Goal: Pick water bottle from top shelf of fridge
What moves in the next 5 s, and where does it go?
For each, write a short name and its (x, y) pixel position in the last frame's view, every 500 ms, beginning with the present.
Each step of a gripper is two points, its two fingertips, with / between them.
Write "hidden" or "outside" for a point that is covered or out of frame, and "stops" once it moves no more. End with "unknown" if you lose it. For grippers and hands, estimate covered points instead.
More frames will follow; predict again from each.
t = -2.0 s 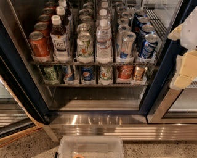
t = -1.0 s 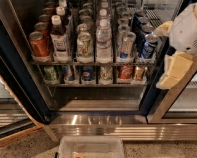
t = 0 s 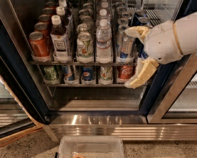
robot gripper: (125, 85)/(125, 31) (121, 85)/(125, 31) (117, 86)/(124, 32) (112, 89)/(124, 34) (101, 86)/(120, 33) (87, 82)/(114, 31) (73, 77)/(109, 28) (75, 75)/(112, 28) (84, 69)/(125, 28) (92, 64)/(135, 28) (92, 60)/(130, 29)

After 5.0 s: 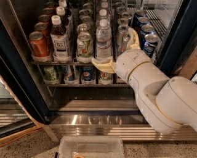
robot gripper: (92, 60)/(130, 29) (97, 54)/(122, 33) (96, 56)/(123, 35) (94, 53)/(122, 33) (93, 51)/(118, 33) (93, 53)/(118, 35) (95, 58)/(121, 40) (93, 58)/(119, 40) (91, 57)/(116, 39) (91, 56)/(115, 39) (90, 54)/(114, 38)

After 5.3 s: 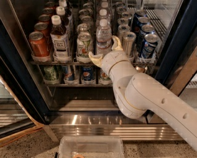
clear plastic water bottle: (104, 41) (104, 41) (103, 40) (102, 39) (103, 39) (104, 40) (104, 40) (102, 37) (105, 30) (129, 23) (131, 24)
robot gripper: (90, 53)/(113, 37) (89, 50)/(113, 33) (91, 46)/(111, 32) (93, 42)/(110, 31) (94, 42)/(111, 32) (94, 42)/(112, 32) (95, 42)/(111, 33) (93, 40)/(109, 31) (95, 31)/(113, 23) (116, 25)/(138, 14) (116, 25)/(139, 14)

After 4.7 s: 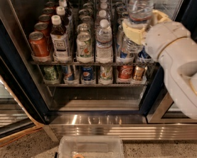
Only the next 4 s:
clear plastic water bottle: (138, 21) (127, 26) (117, 30) (115, 37) (129, 46) (141, 60) (146, 82) (134, 92) (121, 102)
robot gripper: (123, 22)/(146, 11) (113, 27)/(135, 16) (102, 32)/(124, 20) (100, 39)/(122, 26) (116, 50)/(137, 35) (129, 67)/(149, 47) (136, 95)/(155, 65) (123, 112)/(137, 71) (111, 130)/(119, 77)

